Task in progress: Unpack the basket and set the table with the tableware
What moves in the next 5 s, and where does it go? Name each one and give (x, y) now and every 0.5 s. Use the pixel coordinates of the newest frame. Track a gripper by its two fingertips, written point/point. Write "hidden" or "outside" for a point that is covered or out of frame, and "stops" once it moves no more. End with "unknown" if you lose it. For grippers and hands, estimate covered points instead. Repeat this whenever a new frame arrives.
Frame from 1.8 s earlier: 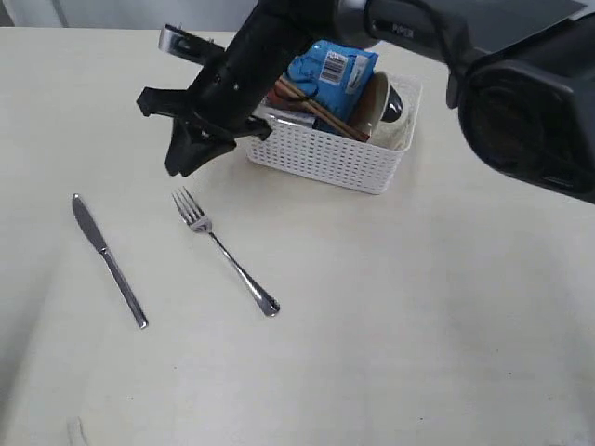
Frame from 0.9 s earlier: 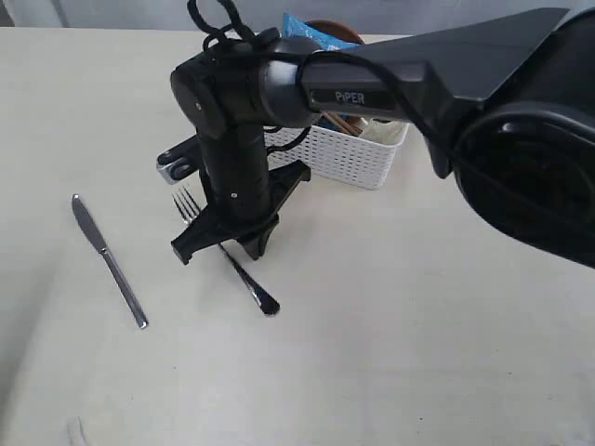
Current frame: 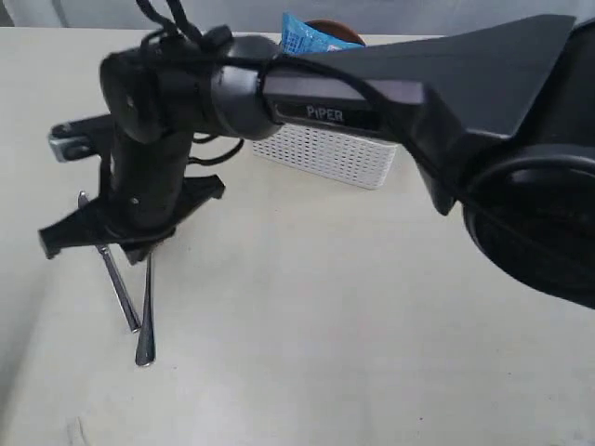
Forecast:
silver table knife: (109, 262) (109, 262) (109, 262) (95, 269) stops
robot's right gripper: (137, 263)/(137, 263) (125, 248)/(125, 248) (130, 268)/(131, 268) (100, 300)/(100, 300) (92, 307)/(92, 307) (157, 245)/(157, 245) (174, 265)/(174, 265) (152, 269)/(152, 269) (143, 261)/(143, 261) (136, 254)/(136, 254) (184, 282)/(184, 282)

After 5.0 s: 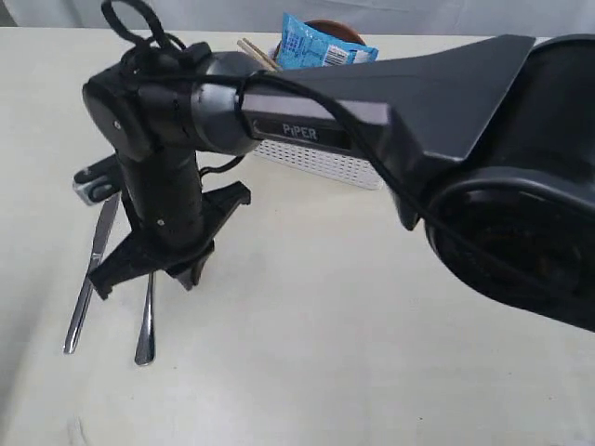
silver fork: (151, 282) (148, 281) (145, 281) (142, 281) (142, 281) (142, 281) (142, 281) (141, 280) stops
robot's right gripper: (184, 282)/(184, 282) (165, 352)/(165, 352) (156, 325)/(156, 325) (161, 270)/(161, 270) (155, 258)/(155, 257) (168, 261)/(168, 261) (168, 254)/(168, 254) (161, 257)/(161, 257) (151, 260)/(151, 260) (174, 220)/(174, 220) (329, 41)/(330, 41)

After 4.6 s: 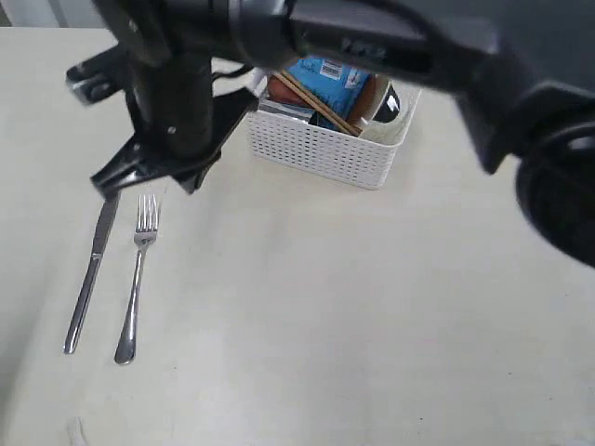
wooden chopstick: (297, 88) (297, 88) (297, 88) (297, 88) (297, 88) (297, 88) (297, 88) (298, 85) (299, 83) (305, 53) (360, 21)
wooden chopstick: (304, 88) (304, 88) (304, 88) (304, 88) (304, 88) (304, 88) (304, 88) (308, 88) (307, 86) (315, 59) (372, 31)
dark wooden spoon: (311, 106) (311, 106) (311, 106) (311, 106) (311, 106) (311, 106) (311, 106) (311, 102) (310, 96) (311, 68) (363, 38)
pale ceramic bowl: (384, 110) (384, 110) (384, 110) (384, 110) (384, 110) (384, 110) (384, 110) (383, 107) (377, 111) (363, 120) (363, 120)
robot's right gripper: (187, 188)/(187, 188) (379, 28)/(379, 28) (323, 37)/(353, 34) (275, 52)/(305, 53) (235, 31)/(267, 23) (267, 76)/(296, 63) (267, 88)/(302, 71) (276, 91)/(305, 76) (286, 86)/(293, 83) (275, 40)/(279, 38) outside

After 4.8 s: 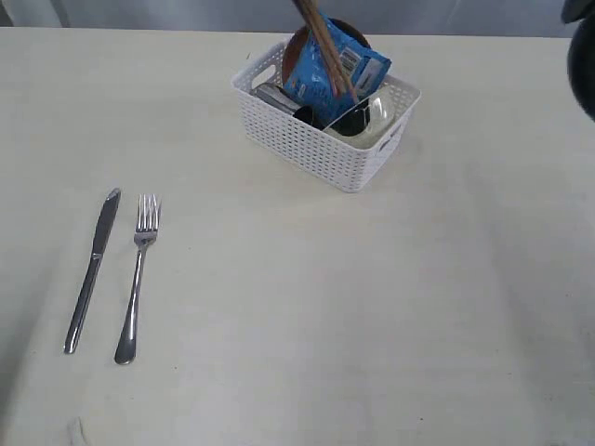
wooden chopstick: (313, 27) (430, 11) (502, 124) (540, 191) (527, 199) stops
wooden chopstick: (324, 34) (445, 25) (514, 141) (547, 212) (536, 220) stops
dark wooden spoon: (317, 45) (432, 29) (501, 144) (536, 212) (518, 214) stops
blue chip bag: (335, 71) (335, 71) (335, 71) (335, 71) (335, 71) (335, 71) (335, 71) (334, 67) (342, 48) (404, 6) (538, 35)
robot's right gripper: outside outside (523, 126)/(529, 126) (524, 175)/(529, 176) (501, 152)/(531, 160) (466, 46)/(492, 59) (372, 4)/(398, 7) (364, 63)/(387, 65) (372, 36)/(372, 36) outside (570, 14)/(570, 14)

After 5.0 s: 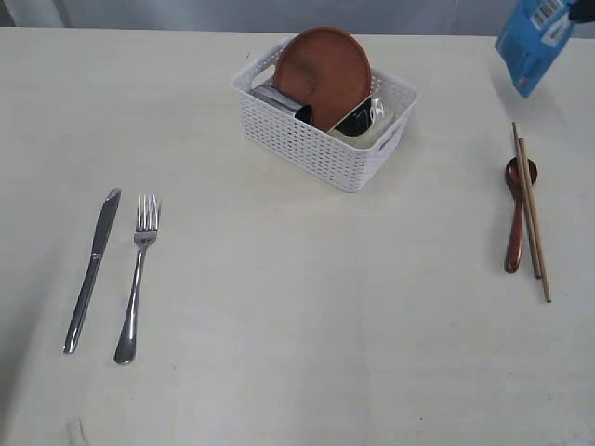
white perforated basket: (325, 116) (325, 116) (325, 116) (326, 116) (328, 114) (334, 112) stops
wooden chopstick: (526, 200) (526, 200) (517, 202) (484, 213) (435, 234) (437, 235) stops
blue chip bag: (538, 35) (568, 70) (555, 98) (509, 109) stops
round brown plate: (323, 79) (323, 79) (323, 79) (323, 79) (324, 78) (328, 77) (329, 76) (328, 77) (326, 81) (346, 34) (418, 0)
steel cup: (282, 108) (282, 108) (282, 108) (282, 107) (284, 105) (290, 106) (293, 106) (293, 105) (292, 103) (288, 94) (288, 90)
pale ceramic bowl: (363, 120) (363, 120) (363, 120) (363, 119) (365, 116) (377, 111) (382, 109) (382, 109) (382, 109) (374, 110) (365, 113)
robot's right gripper: (570, 14)/(570, 14) outside outside outside (329, 47)/(353, 54) outside/(349, 4) (335, 17)/(358, 18) (338, 34)/(352, 34) (344, 44)/(350, 44) outside outside

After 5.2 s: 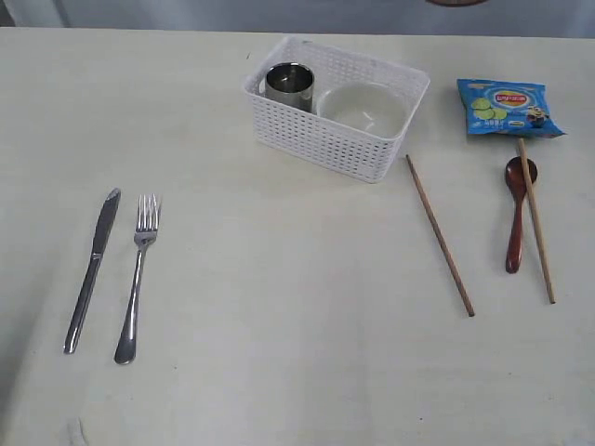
white perforated basket: (337, 111) (337, 111) (332, 116) (328, 120) stops
round brown plate: (456, 0) (449, 40) (442, 62) (435, 83) (429, 92) stops
steel cup: (289, 90) (289, 90) (286, 93) (283, 96) (283, 96) (283, 96) (283, 96) (283, 96) (281, 95) (274, 62) (266, 18)
pale ceramic bowl: (363, 114) (364, 112) (359, 120) (353, 127) stops
robot's right gripper: outside (492, 28)/(495, 30) (459, 59)/(462, 61) (467, 68)/(472, 69) outside (280, 50)/(314, 45) (271, 50)/(305, 41) (289, 57)/(320, 56) (294, 80)/(309, 80) (300, 81)/(303, 81) outside

